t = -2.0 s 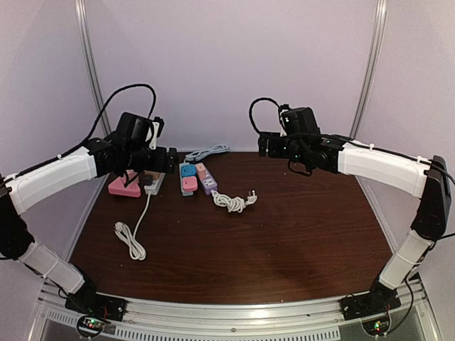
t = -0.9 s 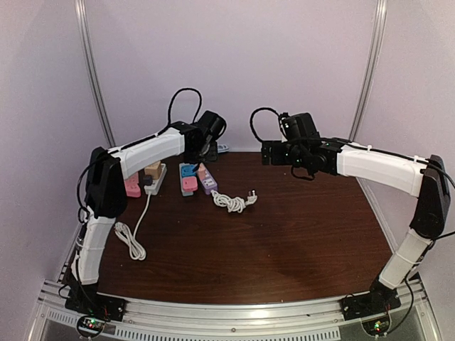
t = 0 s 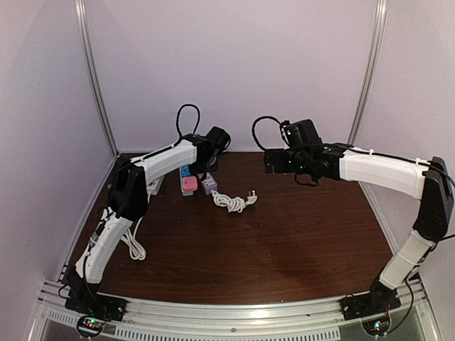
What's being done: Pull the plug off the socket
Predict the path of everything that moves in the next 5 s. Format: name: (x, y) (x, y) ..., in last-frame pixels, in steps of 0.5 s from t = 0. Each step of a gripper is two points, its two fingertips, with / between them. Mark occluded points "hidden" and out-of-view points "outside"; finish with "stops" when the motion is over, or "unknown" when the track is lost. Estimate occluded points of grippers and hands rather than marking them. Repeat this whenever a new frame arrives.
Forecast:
purple power strip: (206, 179) (208, 180) (217, 191) (220, 207) (218, 207) (218, 207) (220, 206) (231, 204) (256, 201) (272, 204) (277, 205)
small peach charger plug: (200, 170) hidden hidden hidden (212, 203) (211, 203) (212, 202) (211, 191) (217, 169) (231, 168) (242, 170)
robot's left gripper: (195, 168)/(205, 167) (199, 171)/(206, 170) (210, 181)/(217, 182) (212, 199)/(219, 199) (206, 201)/(212, 199) (207, 202)/(212, 199) (207, 202)/(213, 200) (207, 193)/(213, 190) (213, 169)/(219, 167) (228, 167)/(233, 165) (239, 172)/(244, 170)
robot's right gripper: (265, 160)/(292, 159) (265, 162)/(292, 161) (267, 172)/(292, 171) (253, 182)/(273, 188) (229, 194)/(246, 201) (218, 204)/(230, 209) (219, 203)/(227, 207) (230, 200)/(236, 203) (255, 197)/(261, 200) (273, 198)/(280, 203) (277, 197)/(292, 206)

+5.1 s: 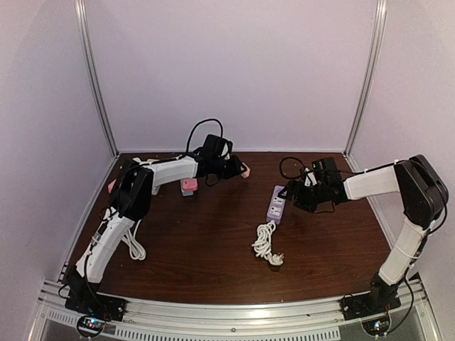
light blue power strip: (186, 180) (186, 180) (186, 180) (186, 180) (186, 180) (189, 185) (195, 196) (201, 207) (203, 211) stops
blue square plug: hidden hidden (188, 170) (188, 170) hidden hidden hidden (209, 202) stops
pink square plug: (190, 183) (190, 183) (190, 183) (190, 183) (190, 183) (190, 183) hidden hidden hidden (200, 220) (200, 220)
robot's left gripper: (241, 172)/(246, 170) (241, 176)/(249, 172) (227, 170)/(244, 166) (187, 160)/(211, 160) (177, 179)/(201, 181) (181, 184)/(200, 186) (182, 188)/(198, 189) (192, 215)/(209, 219) (191, 216)/(215, 221) (183, 220)/(199, 220) (189, 219)/(198, 219)
robot's right gripper: (279, 195)/(294, 204) (283, 193)/(299, 201) (284, 190)/(303, 198) (276, 182)/(296, 190) (270, 183)/(291, 190) (267, 186)/(288, 192) (261, 186)/(282, 191) (231, 192)/(250, 200) (216, 196)/(231, 207) (212, 200)/(221, 209) (208, 201)/(214, 208)

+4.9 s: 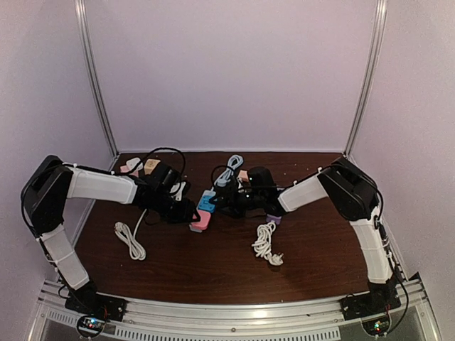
blue square plug: (207, 204) (205, 202) (205, 202) (206, 202) (206, 202) (205, 197) (201, 170) (251, 171) (305, 177) (315, 192) (313, 196)
robot's left gripper: (188, 220)/(199, 219) (191, 219)/(198, 218) (192, 218)/(197, 218) (192, 217)/(197, 217) (192, 217)/(197, 216) (193, 216)/(198, 215) (192, 216)/(197, 215) (188, 213)/(197, 212) (188, 205)/(198, 204) stops
robot's right gripper: (210, 202)/(216, 209) (207, 202)/(209, 205) (207, 202)/(208, 205) (208, 202)/(209, 205) (208, 202)/(209, 205) (208, 201)/(209, 204) (204, 169)/(205, 172) (255, 163)/(258, 165) (306, 176)/(310, 176) (314, 190)/(317, 189) (310, 192)/(317, 190)

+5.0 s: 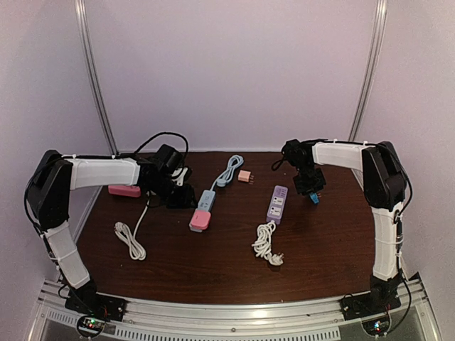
pink square plug: (200, 220) (200, 220) (200, 220) (202, 220) (208, 220) (214, 220) (214, 220) (214, 220) (213, 218) (213, 217) (213, 208)
robot's left gripper: (187, 207)/(196, 206) (185, 208)/(198, 207) (180, 217)/(191, 217) (180, 220)/(188, 219) (193, 227)/(201, 226) (191, 215)/(198, 214) (209, 204)/(214, 203) stops
robot's right gripper: (309, 192)/(316, 190) (293, 193)/(309, 190) (233, 183)/(250, 185) (207, 203)/(221, 208) (209, 214)/(222, 219) (215, 220)/(227, 226) (211, 216)/(221, 223) (212, 219)/(217, 223) (213, 217)/(215, 220) (213, 216)/(214, 219) (212, 207)/(213, 210)

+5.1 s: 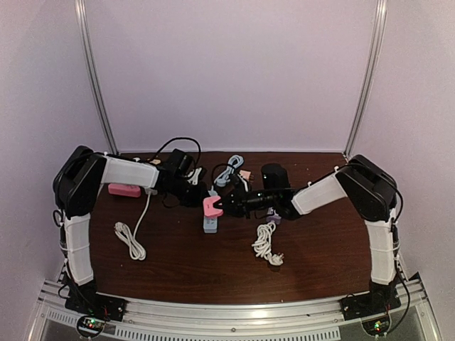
pink square plug: (213, 207) (243, 187) (292, 168) (317, 178) (316, 179) (312, 180) stops
robot's left gripper: (210, 204)/(212, 204) (213, 185)/(218, 184) (202, 176)/(209, 175) (193, 181)/(201, 180) (192, 184)/(200, 184) (192, 184)/(200, 183) (176, 173)/(186, 172) (123, 165)/(144, 159) (118, 158)/(138, 149) (127, 163)/(145, 152) (127, 167)/(143, 155)
robot's right gripper: (215, 205)/(216, 208) (242, 187)/(245, 188) (294, 164)/(298, 164) (315, 176)/(319, 175) (312, 175)/(318, 174) (304, 177)/(315, 174) (292, 178)/(311, 176) (272, 167)/(296, 164) (264, 175)/(288, 171) stops

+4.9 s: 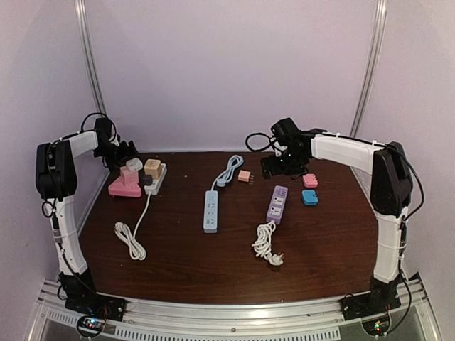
pink triangular socket with cube: (125, 184) (130, 189) (137, 204) (146, 216) (146, 216) (146, 216) (151, 215) stops
white square plug: (134, 164) (140, 169) (149, 182) (160, 198) (161, 198) (161, 198) (167, 197) stops
white power strip with adapters: (155, 178) (156, 178) (158, 180) (162, 186) stops
robot's left gripper: (124, 168)/(141, 156) (134, 174)/(148, 161) (144, 186)/(157, 172) (150, 196)/(165, 182) (136, 200)/(147, 194) (143, 210)/(151, 205) (151, 205)/(155, 202) (151, 205)/(154, 202) stops
robot's right gripper: (263, 175)/(287, 171) (259, 176)/(283, 172) (251, 178)/(275, 175) (213, 182)/(236, 185) (177, 186)/(191, 195) (165, 192)/(174, 202) (167, 193)/(174, 200) (167, 198)/(171, 204) (167, 199)/(168, 202) stops

